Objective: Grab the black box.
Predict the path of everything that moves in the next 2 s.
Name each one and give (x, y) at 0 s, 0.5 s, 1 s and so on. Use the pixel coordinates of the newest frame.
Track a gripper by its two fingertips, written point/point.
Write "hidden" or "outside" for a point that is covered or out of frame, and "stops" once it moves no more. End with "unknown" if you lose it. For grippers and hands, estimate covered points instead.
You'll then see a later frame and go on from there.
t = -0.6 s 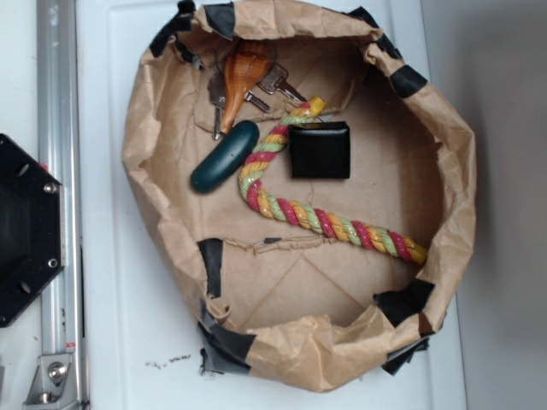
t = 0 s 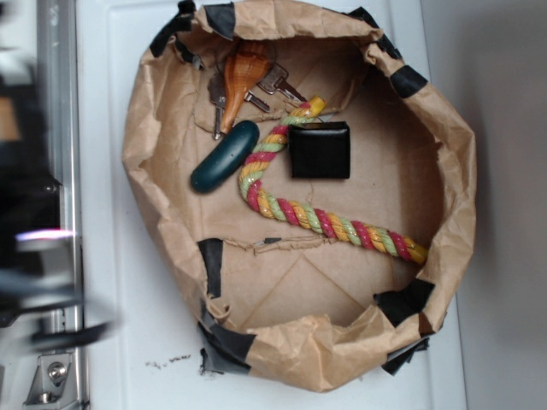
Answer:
robot gripper: outside (279, 145)/(357, 149) (284, 148)/(352, 151) (287, 147)/(354, 151) (291, 146)/(355, 150)

